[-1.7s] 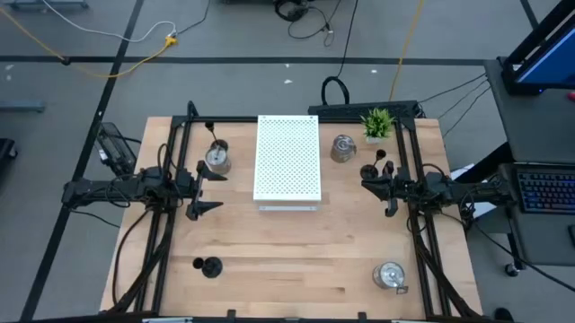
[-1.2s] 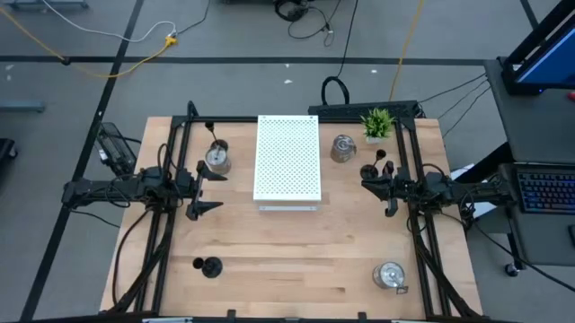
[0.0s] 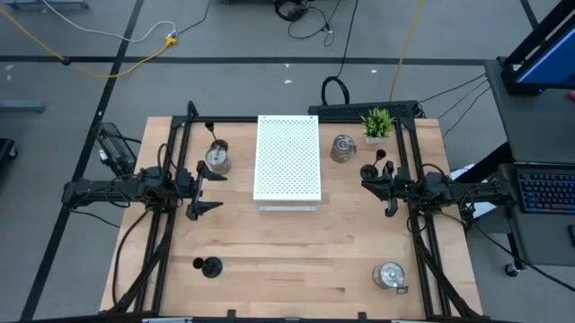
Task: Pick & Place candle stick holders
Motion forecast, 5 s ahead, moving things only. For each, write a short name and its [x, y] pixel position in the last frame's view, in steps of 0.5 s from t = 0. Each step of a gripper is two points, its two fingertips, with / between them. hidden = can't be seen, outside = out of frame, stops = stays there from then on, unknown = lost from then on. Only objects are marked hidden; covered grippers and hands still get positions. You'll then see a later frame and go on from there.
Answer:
robot's left gripper: [228, 181]/[224, 204] [228, 180]/[224, 204] [216, 162]/[211, 184] [214, 140]/[225, 155] [210, 126]/[228, 135] [202, 122]/[221, 132] [193, 122]/[213, 131] [197, 124]/[217, 135] [200, 127]/[220, 135] [203, 131]/[222, 139] [205, 125]/[224, 134]

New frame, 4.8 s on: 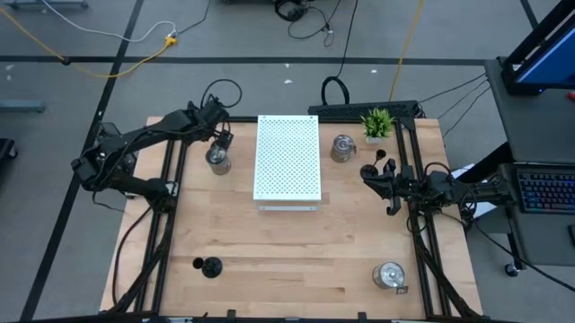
black candlestick holder: [217, 139] [217, 139] [217, 139] [217, 139] [217, 139] [216, 138] [215, 137] [215, 133] [218, 112] [235, 112] [257, 118]
robot's left gripper: [203, 125]/[222, 135] [204, 128]/[223, 137] [206, 129]/[222, 136] [207, 129]/[219, 134] [208, 134]/[220, 138] [212, 133]/[220, 136] [216, 134]/[217, 134] [218, 128]/[218, 128] [220, 108]/[221, 108] [231, 107]/[231, 107] [248, 108]/[248, 108]
robot's right gripper: [362, 184]/[362, 183] [362, 184]/[362, 183] [362, 184]/[362, 183] [362, 184]/[362, 183] [362, 184]/[362, 183] [362, 184]/[362, 183] [362, 184]/[362, 183] [362, 184]/[362, 183] [363, 183]/[363, 182] [376, 163]/[376, 162] [379, 157]/[379, 156]

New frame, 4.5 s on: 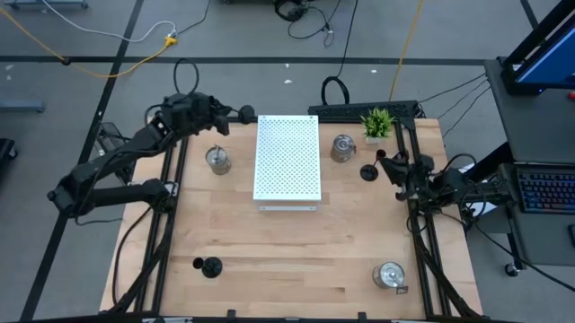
black candlestick holder: [235, 112] [257, 118] [278, 125] [294, 135] [298, 144] [297, 148] [300, 150] [302, 151] [302, 147] [303, 142] [305, 130]
robot's left gripper: [231, 107]/[231, 107] [248, 108]/[248, 108] [273, 116]/[273, 116] [291, 128]/[291, 128] [295, 139]/[295, 139] [293, 142]/[293, 142] [300, 148]/[301, 148] [301, 148]/[301, 148] [301, 148]/[301, 148] [299, 146]/[303, 153] [282, 147]/[289, 162]
robot's right gripper: [376, 163]/[376, 162] [379, 157]/[379, 156] [371, 157]/[371, 157] [341, 146]/[345, 139] [308, 145]/[314, 133] [295, 154]/[300, 142] [296, 153]/[300, 143] [298, 152]/[300, 146] [299, 150]/[299, 150] [301, 144]/[302, 143] [306, 131]/[306, 130]

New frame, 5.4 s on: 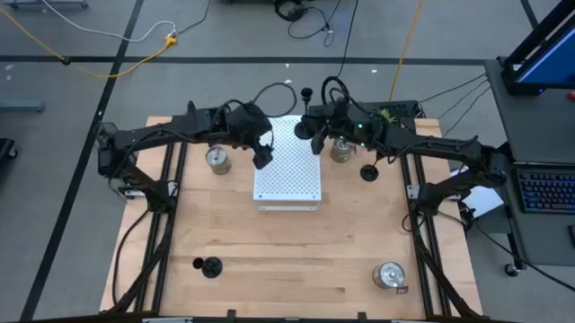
robot's left gripper: [265, 133]/[273, 148] [240, 127]/[250, 140] [217, 129]/[227, 140] [216, 132]/[226, 143] stops
robot's right gripper: [302, 117]/[303, 117] [301, 105]/[301, 104] [299, 109]/[299, 109] [300, 112]/[301, 112] [302, 116]/[303, 115] [301, 117]/[303, 115] [299, 120]/[307, 113] [312, 126]/[320, 116] [339, 143]/[347, 133] [356, 163]/[364, 155] [373, 180]/[383, 174]

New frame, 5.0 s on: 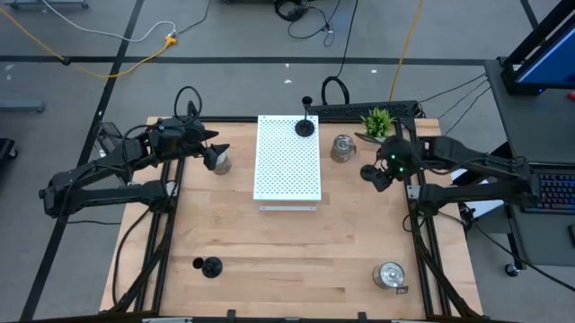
black candlestick holder: [373, 166] [373, 166] [373, 166] [373, 166] [373, 166] [373, 166] [373, 166] [373, 166] [371, 166] [366, 163] [366, 146]
robot's right gripper: [373, 180]/[383, 174] [375, 193]/[385, 189] [377, 175]/[387, 172] [366, 170]/[374, 169] [369, 172]/[379, 172] [371, 163]/[380, 163] [371, 161]/[381, 160] [371, 159]/[381, 158] [372, 157]/[373, 157] [367, 154]/[368, 154] [369, 135]/[369, 135]

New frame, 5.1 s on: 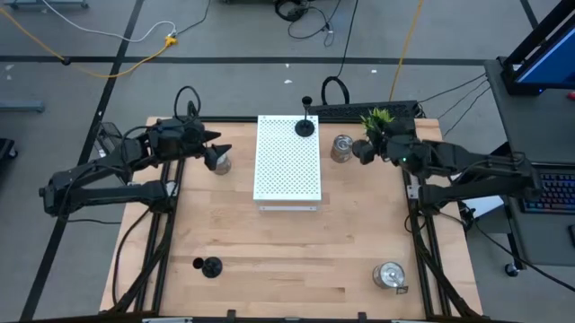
black candlestick holder: [367, 142] [345, 137] [325, 139] [313, 146] [307, 152] [303, 156] [300, 161] [298, 162] [298, 162] [295, 162] [292, 160]
robot's left gripper: [222, 134]/[232, 145] [241, 130]/[249, 143] [254, 131]/[261, 147] [273, 136]/[279, 154] [293, 144]/[295, 164] [300, 150]/[302, 168] [304, 151]/[306, 169] [307, 158]/[307, 160] [306, 159]/[306, 159] [303, 160]/[303, 161] [300, 158]/[300, 159]
robot's right gripper: [368, 130]/[368, 130] [344, 124]/[345, 124] [320, 128]/[320, 128] [309, 136]/[309, 136] [302, 144]/[302, 144] [296, 149]/[296, 149] [294, 152]/[294, 152] [295, 153]/[295, 152] [295, 153]/[295, 151] [293, 155]/[296, 145] [306, 143]/[310, 133]

